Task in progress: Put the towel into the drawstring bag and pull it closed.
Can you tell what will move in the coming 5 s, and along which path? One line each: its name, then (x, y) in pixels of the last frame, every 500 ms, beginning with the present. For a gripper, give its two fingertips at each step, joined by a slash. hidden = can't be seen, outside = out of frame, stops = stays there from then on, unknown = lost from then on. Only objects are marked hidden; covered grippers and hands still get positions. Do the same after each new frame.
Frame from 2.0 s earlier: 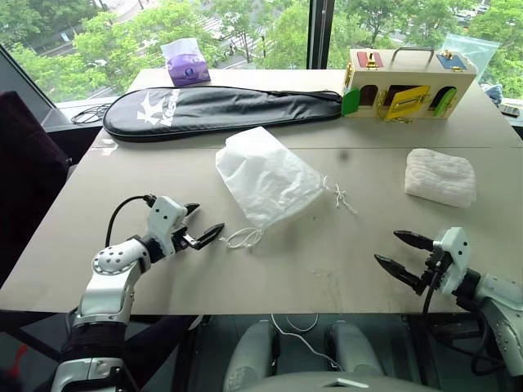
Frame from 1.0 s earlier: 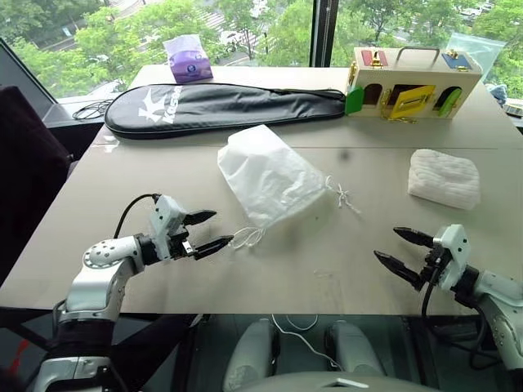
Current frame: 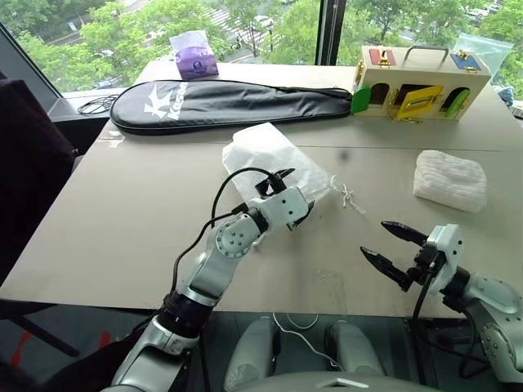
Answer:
white drawstring bag: (275, 174) (272, 170) (269, 166) (289, 167) (300, 155) (293, 154) (292, 155) (294, 156) (288, 152) (295, 154) (312, 154)
folded white towel: (450, 180) (450, 180) (450, 180) (452, 181) (449, 180) (449, 179) (445, 171) (445, 165) (449, 170) (379, 118) (308, 194)
left gripper: (295, 170)/(314, 202) (279, 172)/(294, 199) (264, 175)/(274, 197) (284, 163)/(285, 173) (279, 135)/(281, 138) (272, 136)/(275, 140) (272, 138)/(274, 142) (279, 136)/(280, 139) (274, 128)/(275, 131) (284, 131)/(285, 133) (303, 139)/(304, 141)
right gripper: (382, 223)/(360, 247) (386, 221)/(364, 246) (390, 220)/(368, 244) (411, 198)/(383, 218) (471, 175)/(431, 189) (459, 169)/(435, 194) (450, 159)/(434, 181) (446, 158)/(436, 172) (445, 167)/(440, 172) (404, 119)/(400, 125) (313, 184)/(315, 189)

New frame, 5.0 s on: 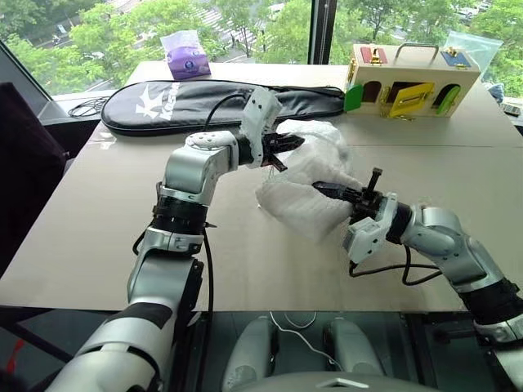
white drawstring bag: (312, 154) (306, 153) (304, 155) (306, 159) (315, 163) (323, 166) (334, 167) (330, 165) (325, 169) stops
folded white towel: (308, 194) (333, 176) (327, 194) (324, 195) (323, 189) (342, 183) (347, 178) (341, 170) (337, 171) stops
left gripper: (303, 139)/(304, 141) (302, 153)/(302, 156) (312, 161)/(312, 163) (318, 165)/(318, 167) (323, 169)/(323, 171) (328, 163)/(328, 165) (346, 165)/(346, 167) (347, 147)/(347, 150) (333, 145)/(333, 148) stops
right gripper: (313, 184)/(315, 189) (339, 163)/(338, 168) (329, 185)/(330, 190) (324, 185)/(323, 189) (322, 179)/(319, 183) (340, 179)/(337, 182) (344, 173)/(342, 176) (326, 163)/(323, 166) (329, 157)/(325, 159) (395, 183)/(365, 203) (375, 172)/(357, 203)

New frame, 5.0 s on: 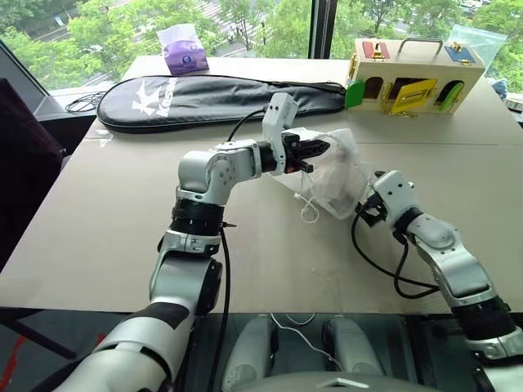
white drawstring bag: (327, 169) (324, 169) (325, 168) (325, 169) (328, 168) (333, 166) (335, 165) (337, 165) (340, 164) (353, 155) (373, 139)
folded white towel: (334, 173) (332, 171) (333, 171) (333, 172) (335, 171) (341, 168) (346, 168) (352, 168) (354, 167) (355, 165) hidden
left gripper: (329, 145)/(329, 147) (328, 144)/(328, 146) (333, 143)/(333, 145) (332, 144)/(332, 146) (334, 142)/(334, 145) (338, 152)/(340, 157) (337, 179)/(344, 191) (335, 207)/(347, 225) (329, 206)/(330, 209) (294, 176)/(295, 179) (250, 146)/(252, 149)
right gripper: (375, 172)/(357, 203) (391, 168)/(388, 174) (391, 169)/(388, 174) (372, 175)/(364, 192) (374, 168)/(368, 180) (386, 167)/(383, 172) (391, 166)/(388, 171) (395, 165)/(392, 169) (414, 162)/(411, 166) (451, 151)/(448, 156) (481, 145)/(479, 149)

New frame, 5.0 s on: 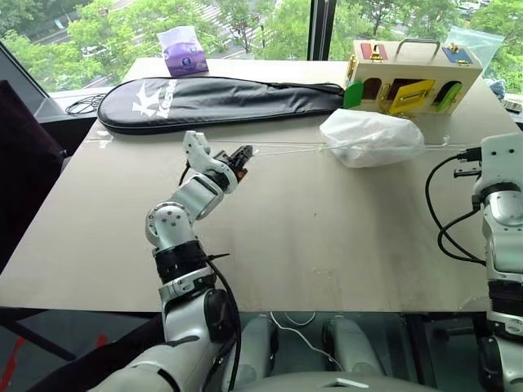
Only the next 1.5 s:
white drawstring bag: (373, 139) (352, 134) (341, 138) (346, 140)
left gripper: (250, 146)/(252, 149) (202, 122)/(204, 126) (190, 119)/(192, 122) (218, 165)/(237, 171)
right gripper: (481, 145)/(479, 149) (482, 148)/(480, 152) (476, 158)/(473, 162) (423, 200)/(404, 217)

